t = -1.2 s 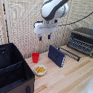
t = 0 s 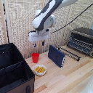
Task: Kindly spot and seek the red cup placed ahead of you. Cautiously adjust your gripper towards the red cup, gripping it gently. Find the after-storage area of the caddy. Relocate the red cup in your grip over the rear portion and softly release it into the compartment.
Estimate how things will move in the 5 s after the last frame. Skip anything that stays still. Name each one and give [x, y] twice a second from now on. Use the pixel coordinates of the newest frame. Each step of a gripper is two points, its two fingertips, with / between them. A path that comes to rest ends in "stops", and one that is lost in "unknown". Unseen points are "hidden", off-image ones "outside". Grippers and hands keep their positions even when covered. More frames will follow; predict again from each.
red cup: [36, 58] [36, 58] [36, 58] [36, 58] [36, 57] [36, 57] [37, 54] [37, 47] [34, 40] [28, 33] [19, 31]
gripper: [43, 45]/[36, 47] [43, 49]/[36, 51] [43, 54]/[36, 55] [44, 57]/[37, 59] [42, 58]/[37, 59] [39, 58]/[39, 58] [41, 55]/[40, 55] [43, 47]/[42, 47] [39, 41]/[39, 41] [32, 35]/[32, 35] [24, 32]/[23, 32]

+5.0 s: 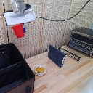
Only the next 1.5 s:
red cup: [19, 31] [10, 34] [4, 39] [0, 44]
gripper: [24, 32]/[23, 32] [14, 33]/[13, 33] [6, 40]/[6, 40] [3, 46]/[2, 46]

